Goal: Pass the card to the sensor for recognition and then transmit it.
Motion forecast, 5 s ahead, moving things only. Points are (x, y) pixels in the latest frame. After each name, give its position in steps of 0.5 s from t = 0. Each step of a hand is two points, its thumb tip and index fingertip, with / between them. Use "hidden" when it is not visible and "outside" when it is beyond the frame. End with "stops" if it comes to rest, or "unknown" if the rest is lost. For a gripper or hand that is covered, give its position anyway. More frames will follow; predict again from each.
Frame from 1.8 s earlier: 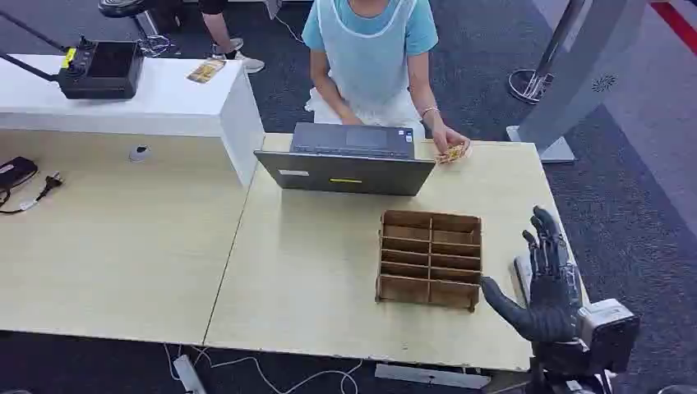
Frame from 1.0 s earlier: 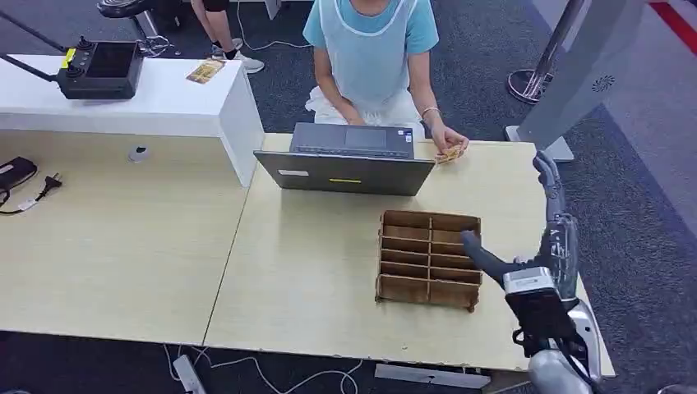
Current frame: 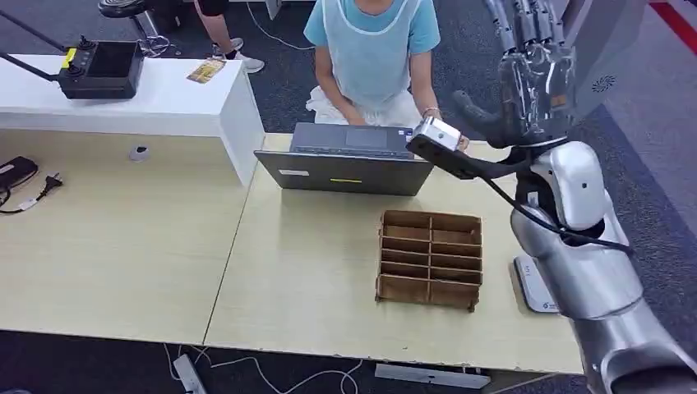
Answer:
yellow printed card: (449, 153) (449, 152) (461, 134) (473, 103) (482, 70) (482, 65) (479, 64) (485, 38) (490, 21) (508, 31) (538, 55)
five-fingered robot hand: (457, 96)/(488, 0) (457, 72)/(482, 0) (459, 60)/(487, 0) (463, 63)/(487, 8) (469, 74)/(484, 27) (477, 70)/(480, 54) (474, 69)/(476, 55) (481, 46)/(488, 31) (492, 29)/(503, 13) (514, 34)/(531, 21) (546, 55)/(568, 45)
human hand with bracelet: (442, 150)/(458, 149) (442, 149)/(457, 148) (456, 132)/(470, 128) (469, 104)/(481, 99) (479, 72)/(489, 68) (476, 70)/(487, 66) (473, 70)/(485, 67) (449, 98)/(474, 86) (442, 135)/(459, 132) (446, 148)/(452, 154) (444, 147)/(450, 153)

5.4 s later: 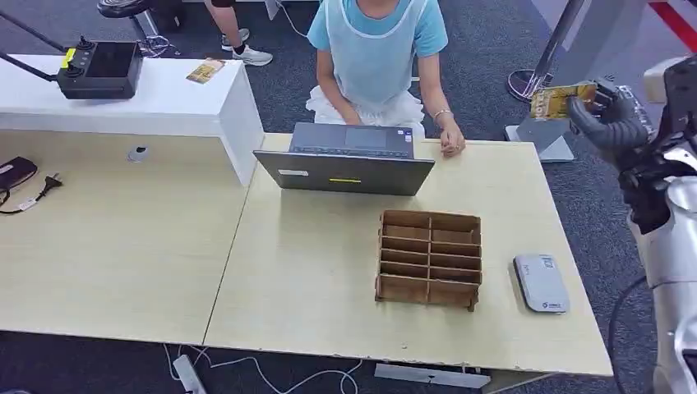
yellow printed card: (564, 101) (571, 157) (579, 191) (583, 220) (580, 241) (574, 256) (565, 278) (559, 286) (555, 285) stops
five-fingered robot hand: (573, 102)/(592, 99) (579, 159)/(598, 155) (587, 193)/(605, 189) (592, 220)/(609, 217) (589, 242)/(606, 238) (582, 257)/(599, 253) (573, 279)/(589, 274) (567, 286)/(583, 282) (563, 285)/(579, 280) (561, 281)/(577, 277) (560, 279)/(576, 276)

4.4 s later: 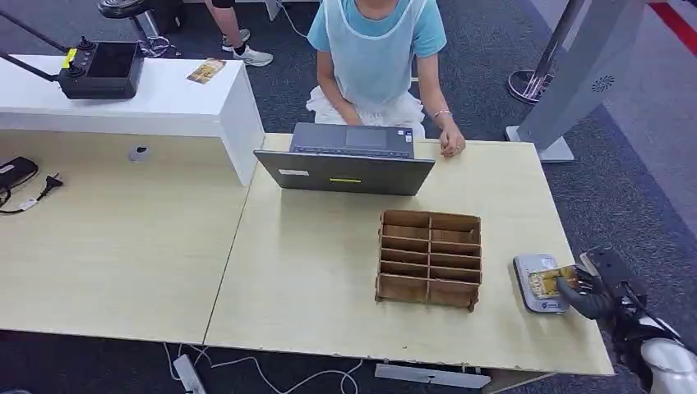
yellow printed card: (553, 282) (554, 281) (555, 273) (557, 255) (560, 231) (564, 183) (549, 103) (536, 26) (509, 15) (493, 34) (490, 48)
five-fingered robot hand: (561, 282)/(577, 278) (560, 280)/(576, 276) (561, 272)/(577, 268) (565, 254)/(581, 250) (568, 231)/(584, 226) (572, 184)/(587, 178) (553, 109)/(568, 94) (536, 39)/(548, 19) (509, 28)/(516, 10) (494, 44)/(496, 25) (494, 56)/(495, 37)
human hand with bracelet: (444, 147)/(450, 153) (444, 147)/(450, 153) (444, 147)/(450, 153) (444, 147)/(450, 153) (444, 147)/(450, 153) (444, 147)/(450, 153) (444, 147)/(450, 153) (444, 147)/(450, 153) (447, 147)/(453, 153) (455, 146)/(460, 152) (471, 94)/(489, 104)

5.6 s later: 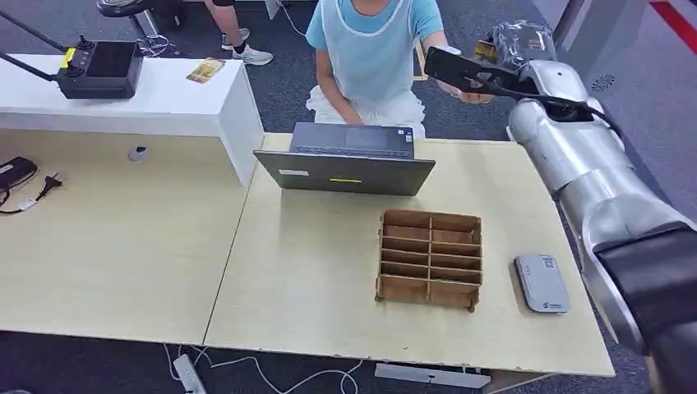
yellow printed card: (489, 54) (488, 58) (486, 59) (486, 57) (486, 62) (481, 78) (473, 104) (464, 130) (461, 141) stops
five-fingered robot hand: (493, 61)/(494, 40) (476, 57)/(486, 23) (462, 54)/(484, 15) (473, 79)/(504, 36) (495, 163)/(526, 104) (490, 240)/(524, 175) (486, 266)/(523, 196) (483, 292)/(522, 218) (483, 304)/(510, 230) (485, 307)/(491, 235) (476, 312)/(477, 244)
human hand with bracelet: (475, 71)/(487, 74) (474, 71)/(487, 75) (472, 70)/(486, 74) (471, 69)/(485, 73) (471, 72)/(485, 77) (467, 87)/(480, 90) (461, 110)/(472, 110) (455, 132)/(463, 129) (453, 143)/(460, 138) stops

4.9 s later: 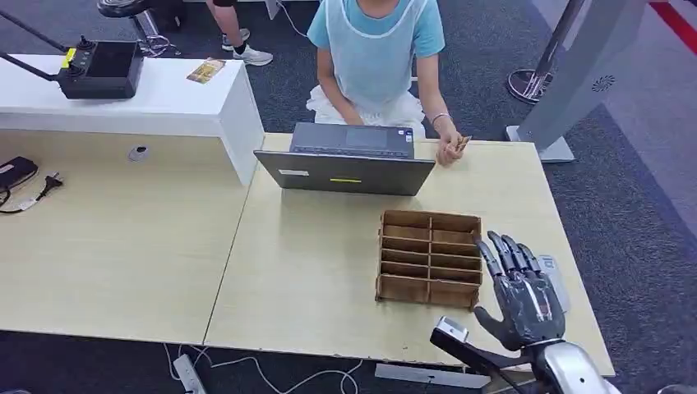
five-fingered robot hand: (478, 311)/(480, 243) (467, 316)/(466, 251) (456, 307)/(453, 283) (449, 303)/(449, 270) (445, 298)/(451, 262) (453, 296)/(453, 269) (457, 290)/(457, 278) (457, 287)/(458, 276) (457, 284)/(458, 274) (452, 282)/(453, 273) (449, 281)/(450, 272)

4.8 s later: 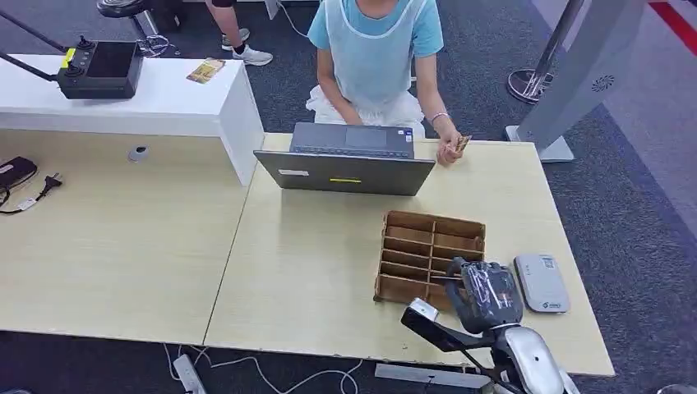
tan printed card: (452, 278) (452, 275) (452, 270) (456, 263) (444, 237) (435, 176) (428, 109) (420, 72) (419, 54) (430, 67) (441, 84)
five-fingered robot hand: (449, 282)/(450, 273) (449, 280)/(450, 271) (449, 276)/(450, 267) (452, 271)/(453, 261) (446, 246)/(448, 236) (440, 185)/(440, 175) (430, 114)/(424, 104) (423, 81)/(421, 67) (421, 64)/(424, 48) (428, 74)/(436, 59) (439, 89)/(446, 76)

